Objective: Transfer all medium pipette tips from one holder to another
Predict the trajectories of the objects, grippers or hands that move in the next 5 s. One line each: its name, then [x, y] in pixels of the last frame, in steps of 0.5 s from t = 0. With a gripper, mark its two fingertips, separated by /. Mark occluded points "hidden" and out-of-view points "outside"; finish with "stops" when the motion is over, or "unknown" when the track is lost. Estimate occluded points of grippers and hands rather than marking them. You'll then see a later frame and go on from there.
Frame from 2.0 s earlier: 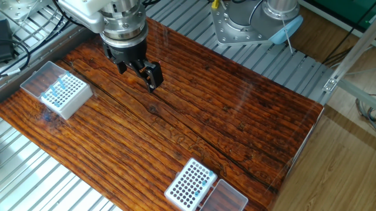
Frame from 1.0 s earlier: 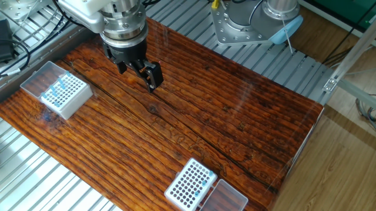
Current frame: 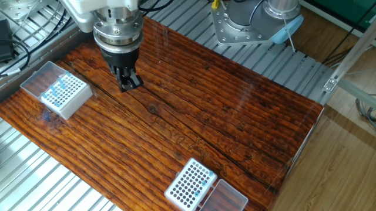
gripper: [125, 89]/[125, 89] [127, 92]/[127, 92] [127, 98]/[127, 97] [132, 102]/[131, 101] [138, 104]/[137, 103] [140, 104]/[139, 104] [137, 103]/[135, 102] [148, 104]/[140, 100] [128, 110]/[109, 104] [96, 111]/[75, 107] [80, 109]/[62, 107]

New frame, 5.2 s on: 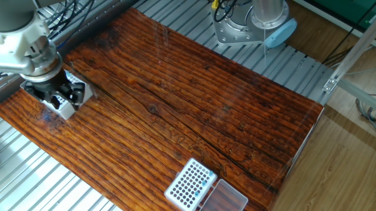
gripper: [77, 108]/[60, 107] [78, 111]/[62, 109] [74, 112]/[59, 108] [58, 113]/[43, 109] [58, 109]/[44, 106] [62, 105]/[50, 103] [64, 104]/[52, 102] [63, 105]/[52, 103] [62, 106]/[54, 104] stops

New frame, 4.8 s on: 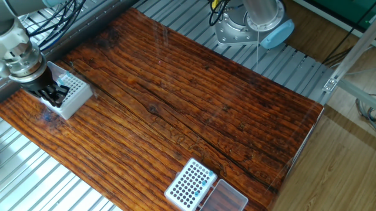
blue pipette tip: [58, 104] [58, 104] [56, 101] [58, 97] [73, 104] [88, 113] [84, 120] [112, 148] [129, 155] [138, 158] [154, 170]
gripper: [61, 105]/[56, 104] [59, 104]/[56, 103] [56, 98]/[54, 98] [57, 92]/[56, 92] [74, 100]/[73, 99] [88, 107]/[88, 107] [84, 112]/[84, 112] [108, 138]/[107, 138] [136, 154]/[135, 154] [137, 150]/[137, 150] [152, 161]/[151, 161]

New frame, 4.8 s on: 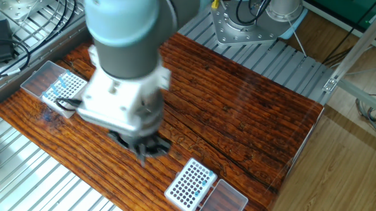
blue pipette tip: [143, 161] [172, 183] hidden hidden hidden hidden hidden hidden hidden hidden hidden
gripper: [142, 154]/[141, 154] [170, 176]/[170, 175] [186, 193]/[185, 193] [189, 199]/[188, 199] [192, 199]/[192, 198] [193, 198]/[192, 198] [193, 199]/[192, 199] [193, 199]/[192, 199] [194, 200]/[191, 198] [200, 203]/[189, 198] [199, 203]/[188, 197]

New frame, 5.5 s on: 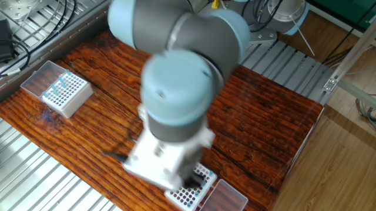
gripper: [183, 187]/[173, 183] [155, 155]/[143, 152] [149, 151]/[141, 148] [133, 145]/[125, 140] [98, 117]/[88, 113] [97, 111]/[86, 107] [97, 109]/[87, 104] [76, 92]/[65, 87] [65, 83]/[54, 79] [65, 83]/[54, 79] [68, 85]/[56, 82]

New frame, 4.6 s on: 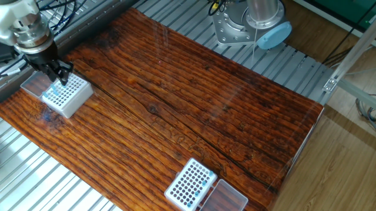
gripper: [66, 84]/[55, 80] [69, 86]/[57, 83] [70, 85]/[59, 83] [70, 86]/[59, 84] [69, 86]/[59, 84] [68, 87]/[60, 85] [67, 87]/[62, 86] [66, 86]/[62, 85] [64, 85]/[60, 84] [62, 82]/[58, 81] [60, 77]/[56, 76]

